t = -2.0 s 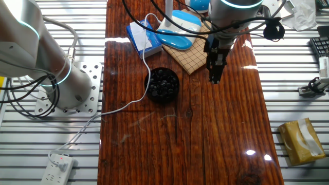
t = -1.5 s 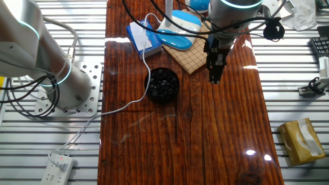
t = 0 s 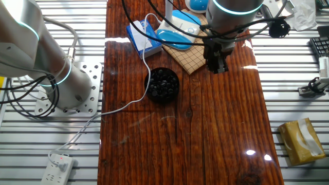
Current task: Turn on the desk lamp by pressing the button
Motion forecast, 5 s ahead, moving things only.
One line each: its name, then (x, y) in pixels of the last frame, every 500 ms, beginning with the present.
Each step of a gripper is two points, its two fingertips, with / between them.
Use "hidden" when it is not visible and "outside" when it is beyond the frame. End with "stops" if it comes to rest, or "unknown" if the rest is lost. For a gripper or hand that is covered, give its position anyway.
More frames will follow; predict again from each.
gripper: (210, 69)/(210, 69) (211, 68)/(211, 68) (229, 68)/(229, 68) (246, 69)/(246, 69) (255, 65)/(255, 65) (252, 55)/(252, 55) (242, 51)/(242, 51) (237, 47)/(237, 47) (231, 51)/(231, 51) stops

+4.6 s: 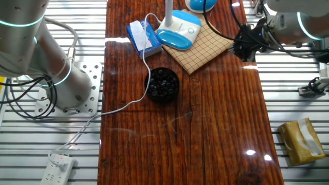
gripper: (230, 51)/(230, 51) (231, 51)/(231, 51) (230, 51)/(230, 51) (230, 51)/(230, 51) (229, 52)/(229, 52) (229, 47)/(229, 47) (219, 39)/(219, 39) (215, 35)/(215, 35) (209, 33)/(209, 33) (204, 32)/(204, 32) (202, 33)/(202, 33)

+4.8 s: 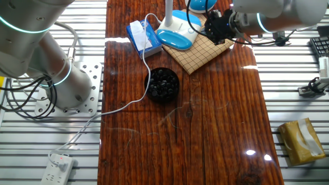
gripper: (203, 33)/(203, 33) (201, 32)/(201, 32) (199, 32)/(199, 32) (196, 31)/(196, 31) (193, 31)/(193, 31) (192, 30)/(192, 30) (192, 31)/(192, 31) (191, 31)/(191, 31) (192, 30)/(192, 30) (197, 30)/(197, 30) (207, 36)/(207, 36)

